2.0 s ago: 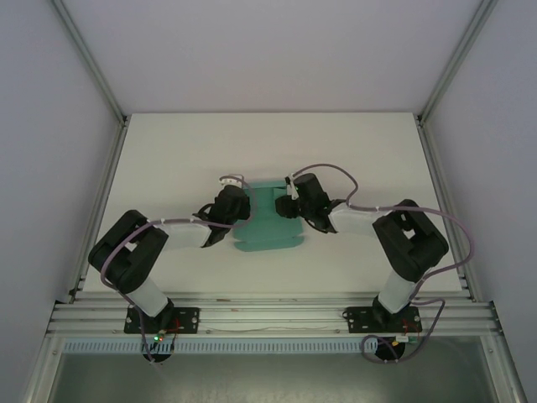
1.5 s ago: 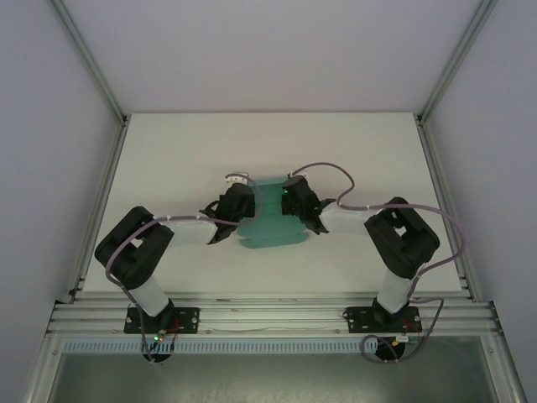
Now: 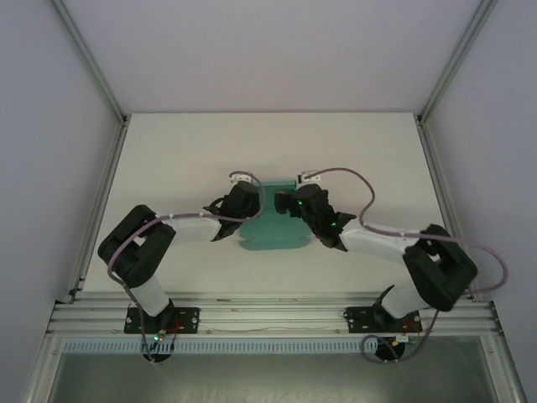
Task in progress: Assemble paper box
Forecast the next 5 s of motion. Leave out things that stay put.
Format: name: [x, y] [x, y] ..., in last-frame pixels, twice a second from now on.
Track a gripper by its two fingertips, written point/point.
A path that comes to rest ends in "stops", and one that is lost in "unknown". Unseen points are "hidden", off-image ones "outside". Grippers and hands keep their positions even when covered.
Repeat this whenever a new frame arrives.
teal paper box: [274, 214] [272, 220] [269, 225] [268, 227] [267, 226] [266, 226] [266, 226] [266, 226] [253, 204] [271, 198] [276, 201]
robot's left gripper: [254, 195]/[255, 195] [268, 190]/[270, 191] [269, 208]/[269, 210] [274, 196]/[275, 207] [276, 184]/[278, 212] [271, 149]/[283, 178] [193, 175]/[222, 172] [186, 200]/[213, 192] [174, 195]/[203, 186] [176, 199]/[204, 190] [191, 194]/[217, 189]
robot's right gripper: [275, 197]/[303, 188] [317, 188]/[349, 189] [329, 200]/[361, 202] [331, 201]/[363, 203] [332, 203]/[364, 203] [331, 206]/[363, 204] [290, 220]/[307, 198] [262, 214]/[265, 201] [269, 206]/[271, 204] [288, 218]/[290, 217] [286, 215]/[302, 210]

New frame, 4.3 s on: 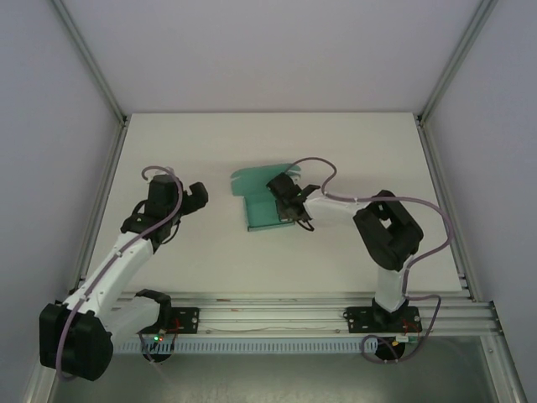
teal paper box: [268, 196] [276, 201] [276, 201] [276, 201] [276, 201] [275, 198] [274, 188] [271, 181] [275, 181] [274, 182] [275, 188]
robot's left gripper: [174, 197]/[203, 188] [182, 198]/[210, 190] [216, 178]/[241, 182] [246, 167]/[262, 185] [250, 175]/[258, 186] [253, 180]/[253, 181] [257, 168]/[257, 168] [254, 164]/[255, 164] [258, 167]/[258, 166] [259, 172]/[260, 172] [262, 180]/[264, 179]
robot's right gripper: [283, 210]/[285, 209] [289, 219]/[298, 217] [282, 196]/[307, 185] [286, 190]/[302, 168] [293, 191]/[300, 181] [297, 185]/[297, 184] [295, 175]/[295, 175] [286, 171]/[286, 171] [287, 166]/[287, 166] [288, 173]/[289, 173] [293, 182]/[293, 182]

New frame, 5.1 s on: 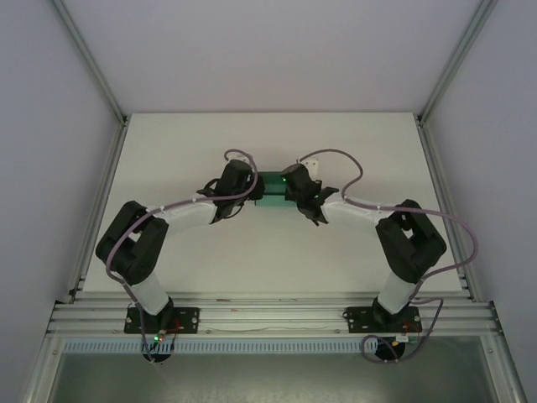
teal paper box: [275, 189] [275, 192] [272, 196] [270, 202] [266, 206] stops
robot's left gripper: [261, 182]/[266, 181] [250, 182]/[273, 183] [221, 173]/[246, 164] [238, 188]/[258, 179] [245, 198]/[260, 191] [248, 200]/[261, 193] [249, 200]/[260, 195] [254, 199]/[259, 197] [252, 198]/[254, 197] stops
robot's right gripper: [293, 183]/[293, 183] [293, 186]/[293, 186] [290, 189]/[290, 189] [286, 194]/[287, 194] [280, 200]/[284, 199] [283, 213]/[297, 208] [294, 219]/[323, 213] [301, 211]/[330, 211] [284, 206]/[309, 208] [272, 205]/[290, 210] [268, 204]/[278, 208]

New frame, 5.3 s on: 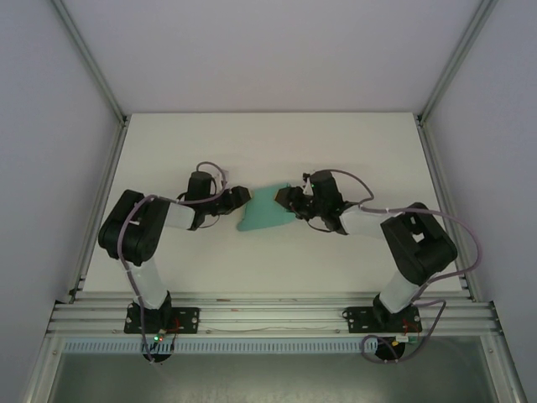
teal paper box: [268, 207] [283, 196] [295, 196] [295, 199] [293, 198] [292, 200] [285, 219] [284, 224] stops
robot's left gripper: [246, 199]/[255, 195] [257, 174]/[275, 192] [281, 190]/[286, 224] [277, 184]/[282, 214] [276, 189]/[279, 205] [276, 196]/[278, 210] [274, 219]/[274, 232] stops
robot's right gripper: [271, 200]/[277, 203] [284, 186]/[292, 191] [300, 187]/[306, 196] [295, 190]/[300, 201] [293, 187]/[298, 201] [303, 173]/[314, 200] [333, 158]/[360, 168] [314, 187]/[335, 169] [305, 209]/[315, 193] [306, 211]/[310, 204] [304, 209]/[308, 204]

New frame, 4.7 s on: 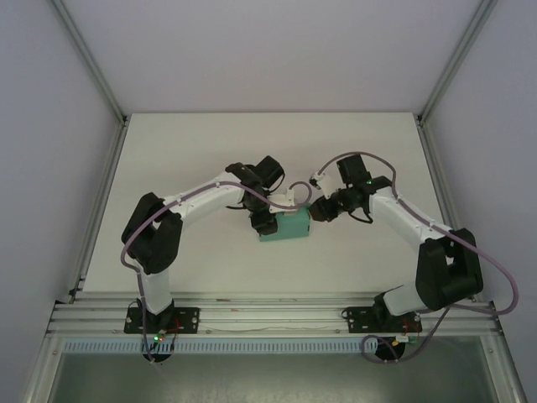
robot's left gripper: [275, 217]/[276, 230] [275, 217]/[277, 230] [275, 217]/[277, 230] [276, 217]/[278, 230] [277, 215]/[280, 230] [275, 198]/[284, 225] [244, 211]/[259, 224] [257, 209]/[263, 215] [261, 212]/[261, 212] [262, 212]/[262, 213] [265, 214]/[266, 214]
robot's right gripper: [305, 211]/[308, 207] [304, 206]/[307, 202] [303, 205]/[303, 205] [303, 205]/[303, 205] [303, 206]/[303, 206] [302, 209]/[302, 209] [302, 212]/[302, 212] stops

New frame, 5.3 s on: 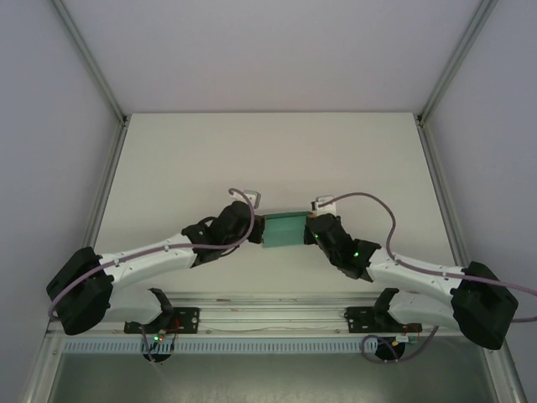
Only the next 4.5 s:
teal paper box: [286, 229] [289, 231] [290, 234] [291, 236] stops
robot's left gripper: [266, 221]/[267, 221] [270, 221]/[271, 221] [269, 223]/[270, 224] [271, 224]/[271, 225] [271, 225]/[271, 225] [259, 230]/[273, 237] [250, 225]/[277, 236] [254, 230]/[271, 234] [266, 233]/[272, 236] [268, 231]/[272, 232]
robot's right gripper: [305, 217]/[305, 217] [308, 217]/[308, 217] [300, 225]/[315, 218] [305, 206]/[324, 202] [310, 222]/[327, 219] [308, 224]/[322, 222] [307, 225]/[320, 222] [307, 225]/[320, 221] [308, 226]/[319, 224] [308, 224]/[311, 223]

